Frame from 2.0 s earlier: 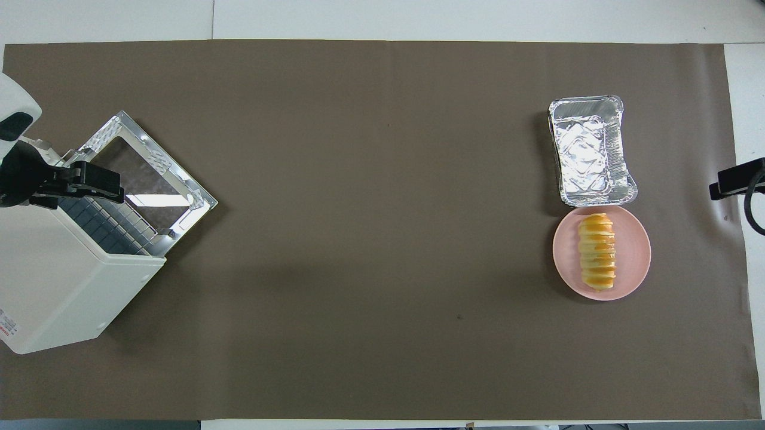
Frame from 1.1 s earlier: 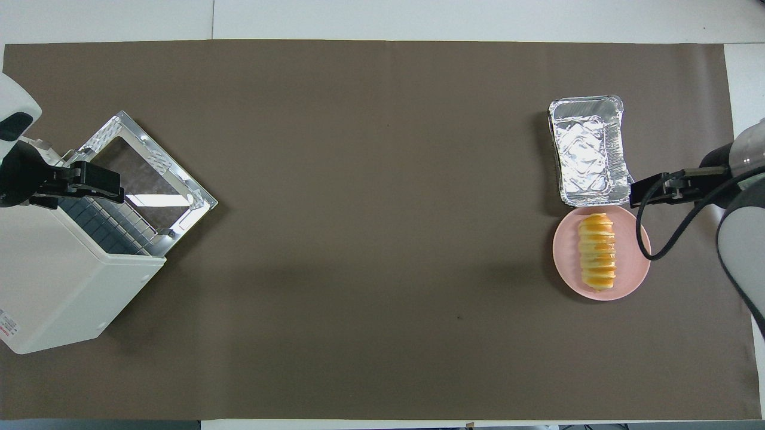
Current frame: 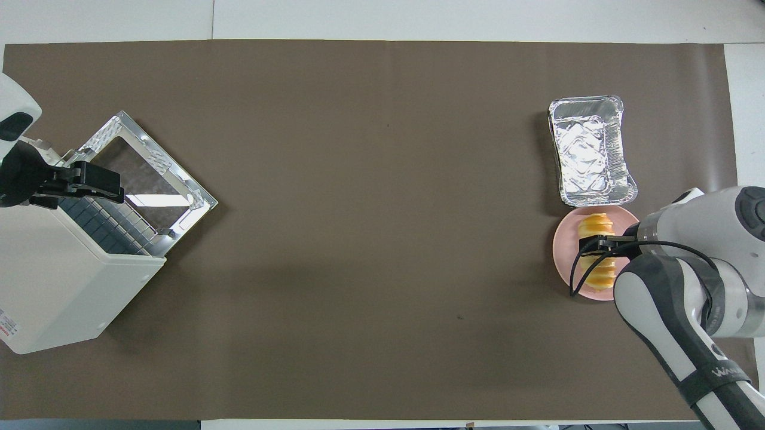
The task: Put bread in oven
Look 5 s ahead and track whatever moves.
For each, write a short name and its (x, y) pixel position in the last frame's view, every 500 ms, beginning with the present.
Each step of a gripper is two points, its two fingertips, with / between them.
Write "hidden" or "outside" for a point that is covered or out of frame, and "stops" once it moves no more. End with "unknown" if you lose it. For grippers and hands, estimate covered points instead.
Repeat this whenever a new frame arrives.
ridged yellow bread: (596, 251) (596, 251) (596, 251) (605, 248) (618, 216) (626, 173) (612, 148) (593, 148) (582, 159) stops
robot's right gripper: (630, 255)/(585, 251) (620, 259)/(577, 255) (606, 260)/(583, 258) (618, 258)/(593, 256) (633, 229)/(606, 226) (647, 176)/(620, 176) (631, 149)/(605, 149) (605, 158)/(579, 157) (611, 166)/(570, 165) (648, 151)/(604, 151) (662, 150)/(619, 149)

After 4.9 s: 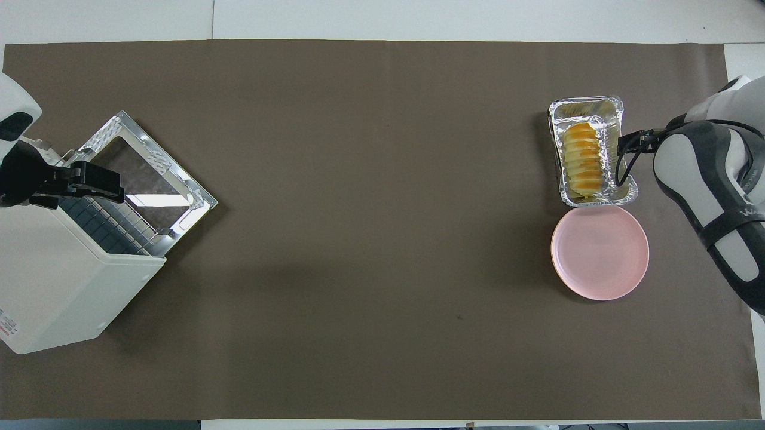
ridged yellow bread: (582, 159) (582, 159) (586, 157) (583, 153) (536, 139) (444, 141) (373, 153) (357, 165) (351, 179) stops
aluminium foil tray: (592, 150) (592, 150) (596, 150) (592, 144) (543, 129) (446, 133) (373, 144) (357, 158) (351, 171) stops
robot's left gripper: (116, 194)/(53, 201) (116, 194)/(53, 201) (116, 194)/(53, 201) (116, 194)/(53, 201) (117, 194)/(54, 201) (116, 194)/(53, 201) (114, 194)/(50, 201) (114, 194)/(50, 201) (114, 194)/(50, 201) (124, 180)/(61, 185) (261, 144)/(204, 144)
robot's right gripper: (665, 152)/(621, 151) (648, 156)/(608, 155) (629, 159)/(616, 159) (621, 154)/(620, 154) (572, 133)/(571, 133) (472, 141)/(471, 141) (399, 155)/(398, 155) (390, 167)/(389, 167) (392, 183)/(374, 182) (445, 154)/(400, 151) (557, 130)/(504, 129)

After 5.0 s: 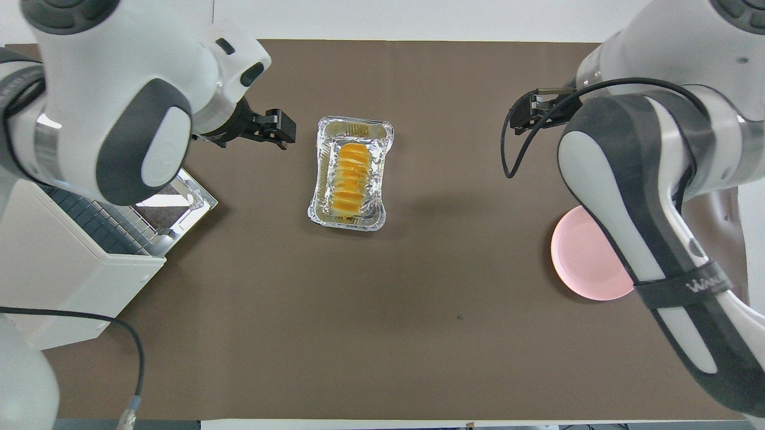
ridged yellow bread: (350, 180) (350, 180) (350, 180) (350, 180) (350, 180) (348, 178) (340, 170) (275, 166) (201, 166) (149, 170) (122, 174)
aluminium foil tray: (350, 173) (350, 173) (350, 173) (350, 173) (350, 173) (348, 171) (339, 163) (271, 160) (198, 160) (145, 165) (116, 171)
robot's left gripper: (277, 141)/(221, 140) (377, 140)/(330, 136) (401, 159)/(357, 154) (405, 182)/(363, 177) (404, 187)/(369, 185) (391, 193)/(382, 193) (380, 190)/(379, 191) (316, 158)/(315, 158) (235, 142)/(234, 143) (173, 144)/(173, 145) (151, 150)/(151, 150)
robot's right gripper: (569, 129)/(515, 129) (696, 141)/(633, 138) (742, 174)/(676, 170) (744, 185)/(680, 179) (753, 188)/(687, 184) (751, 192)/(685, 189) stops

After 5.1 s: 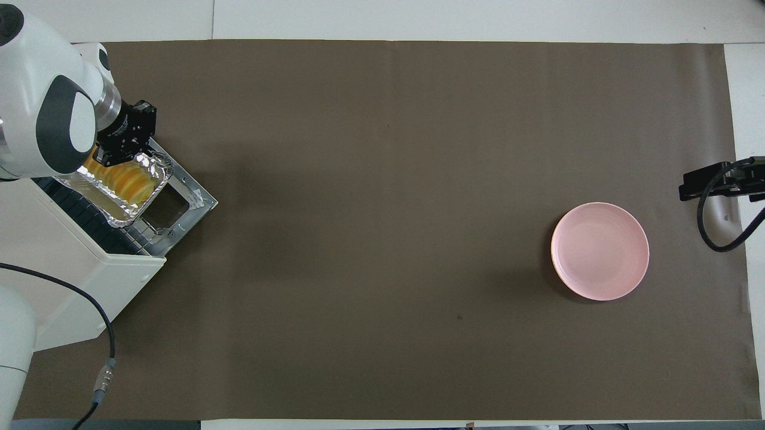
ridged yellow bread: (117, 176) (105, 183) (99, 191) (96, 197) (89, 204) (86, 208) (89, 215) stops
aluminium foil tray: (111, 172) (99, 179) (94, 187) (92, 192) (85, 197) (84, 200) (86, 204) stops
robot's left gripper: (148, 150)/(147, 151) (135, 162)/(134, 163) (128, 173)/(127, 174) (135, 175)/(135, 176) (120, 183)/(120, 184) (117, 189)/(116, 190) (118, 199)/(117, 199) (123, 189)/(107, 205) (127, 166)/(88, 201) (112, 152)/(68, 187) (81, 162)/(22, 189)

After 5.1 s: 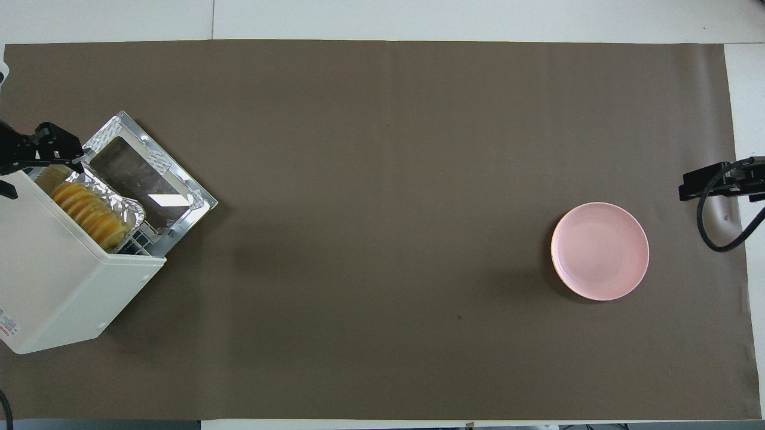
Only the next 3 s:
robot's left gripper: (73, 167)/(11, 191) (47, 197)/outside (59, 202)/outside (70, 202)/(3, 199) (80, 203)/(14, 197) (87, 198)/(22, 192) (86, 196)/(22, 190)

